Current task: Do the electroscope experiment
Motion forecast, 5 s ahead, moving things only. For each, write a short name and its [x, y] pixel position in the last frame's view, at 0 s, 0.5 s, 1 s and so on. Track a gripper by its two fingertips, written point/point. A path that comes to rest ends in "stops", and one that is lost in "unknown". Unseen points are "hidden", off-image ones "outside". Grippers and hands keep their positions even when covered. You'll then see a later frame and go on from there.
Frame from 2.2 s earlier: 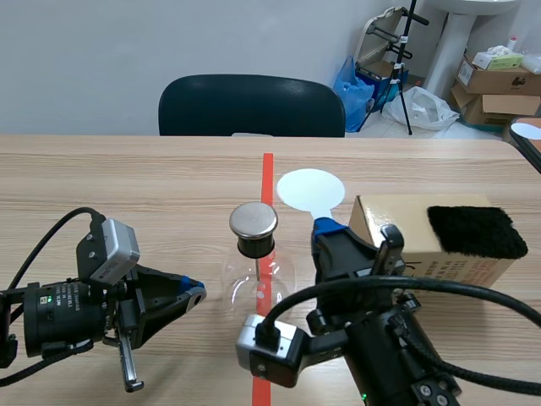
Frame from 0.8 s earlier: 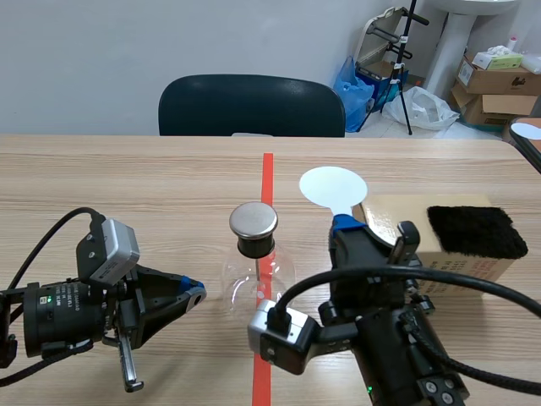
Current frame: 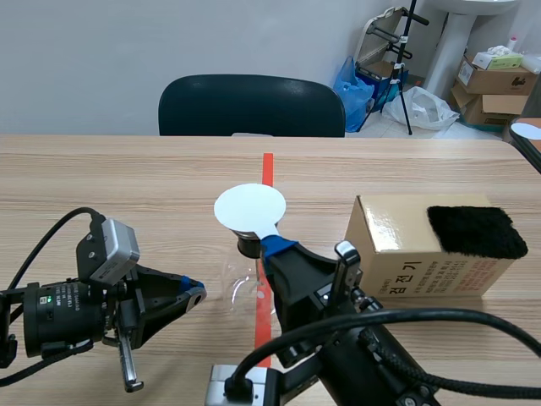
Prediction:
white round paddle: [256, 220] [256, 220] [260, 219] [278, 214] [322, 206] [365, 199] stops
robot's right gripper: [268, 254]/[268, 253] [268, 254]/[268, 253] [268, 254]/[268, 253] [289, 245]/[289, 244] [343, 230]/[344, 229] [364, 228]/[364, 227] stops

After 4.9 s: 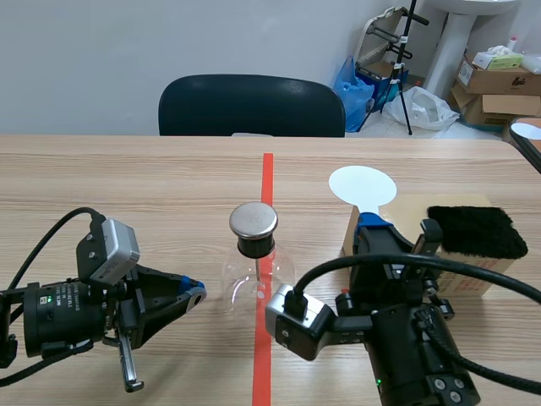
white round paddle: [365, 198] [365, 198] [365, 198] [365, 198] [370, 198] [396, 207] [398, 217] [398, 228] [400, 237] stops
robot's left gripper: [204, 291]/[204, 291] [204, 291]/[204, 291] [204, 291]/[204, 291] [204, 291]/[204, 291] [204, 291]/[204, 291] [191, 282]/[191, 282] [116, 273]/[116, 273] [73, 298]/[73, 298] [67, 241]/[87, 379] [63, 233]/[85, 367] [63, 233]/[85, 367]
robot's right gripper: [364, 228]/[364, 226] [364, 228]/[364, 226] [364, 228]/[364, 226] [364, 228]/[364, 226] [371, 227]/[371, 226] [400, 238]/[401, 237] [405, 247]/[406, 246] [404, 256]/[404, 255] [405, 266]/[406, 265] [408, 267]/[408, 266] [401, 283]/[418, 246]

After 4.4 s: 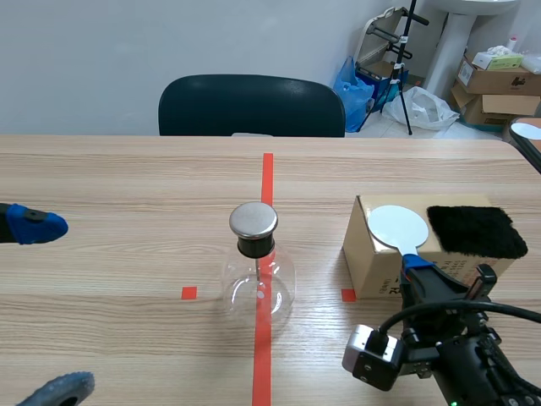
robot's right gripper: [407, 267]/[407, 266] [403, 278]/[414, 253] [400, 292]/[426, 234] [400, 292]/[426, 234] [400, 292]/[426, 234] [400, 292]/[426, 234] [400, 292]/[426, 234] [400, 292]/[426, 234] [400, 292]/[426, 234] [400, 292]/[426, 234] [410, 309]/[438, 252]

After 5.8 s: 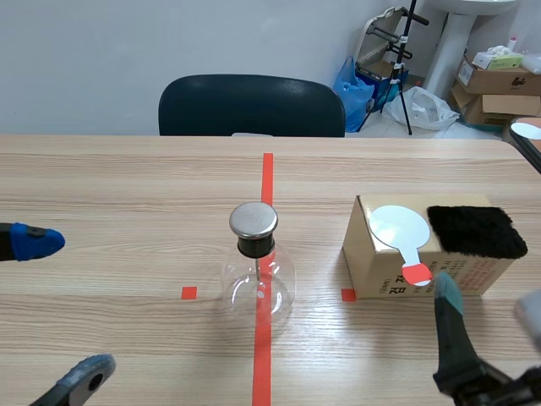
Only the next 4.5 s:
robot's left gripper: [60, 244]/[108, 344] [24, 207]/[111, 271] [28, 224]/[112, 287] stops
robot's right gripper: [443, 280]/outside [400, 263]/[491, 189] [406, 222]/[496, 164] stops

